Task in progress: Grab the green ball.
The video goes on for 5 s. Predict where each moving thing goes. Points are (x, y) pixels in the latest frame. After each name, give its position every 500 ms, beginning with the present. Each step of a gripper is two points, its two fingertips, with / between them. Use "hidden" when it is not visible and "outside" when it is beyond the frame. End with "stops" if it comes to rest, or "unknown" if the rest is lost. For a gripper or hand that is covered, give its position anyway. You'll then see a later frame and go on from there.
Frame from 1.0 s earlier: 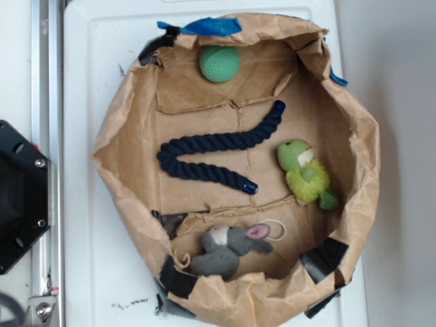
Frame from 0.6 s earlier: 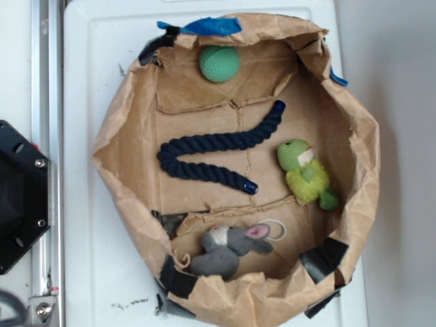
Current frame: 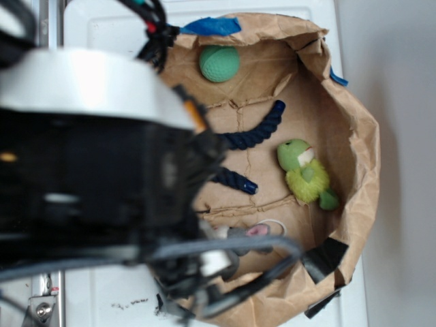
green dimpled ball: (219, 63) (219, 63) hidden hidden hidden hidden hidden hidden hidden (215, 63) (216, 76)
robot's right gripper: (154, 148)/(195, 238) (184, 148)/(253, 188) (193, 95)/(260, 111) (191, 87)/(258, 104) (195, 88)/(261, 102) (202, 92)/(264, 97) (192, 83)/(253, 87) (193, 66)/(251, 65) (199, 65)/(255, 64) (204, 72)/(241, 74) (207, 78)/(237, 94)

